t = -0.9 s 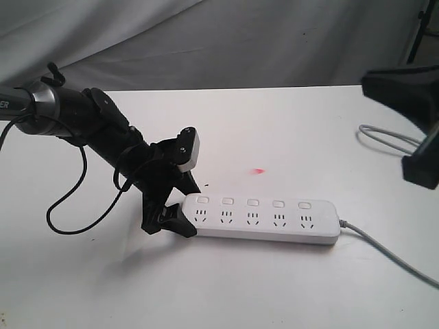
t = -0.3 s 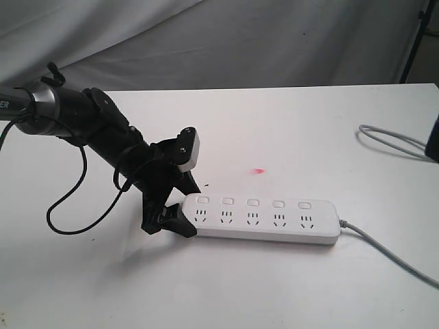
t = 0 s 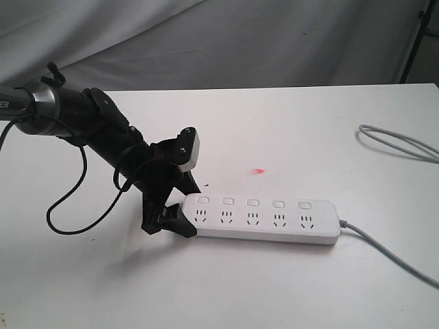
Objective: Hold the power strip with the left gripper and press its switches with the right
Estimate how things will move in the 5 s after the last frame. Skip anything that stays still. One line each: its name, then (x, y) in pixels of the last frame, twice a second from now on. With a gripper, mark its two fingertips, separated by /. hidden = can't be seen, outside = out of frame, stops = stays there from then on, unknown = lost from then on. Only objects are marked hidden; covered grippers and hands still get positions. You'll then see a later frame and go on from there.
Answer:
robot's left gripper: (260, 245)/(246, 288) (260, 245)/(246, 288) (260, 245)/(246, 288) (260, 245)/(246, 288) (260, 245)/(246, 288) (260, 245)/(246, 288) (260, 245)/(246, 288) (260, 236)/(245, 294) (233, 153)/(242, 205) (163, 61)/(184, 101) (159, 75)/(160, 76)

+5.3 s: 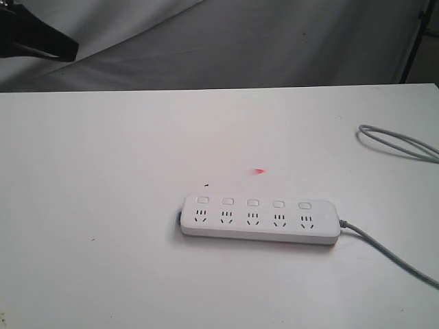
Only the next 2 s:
robot's left gripper: (158, 78)/(158, 79) outside outside outside outside

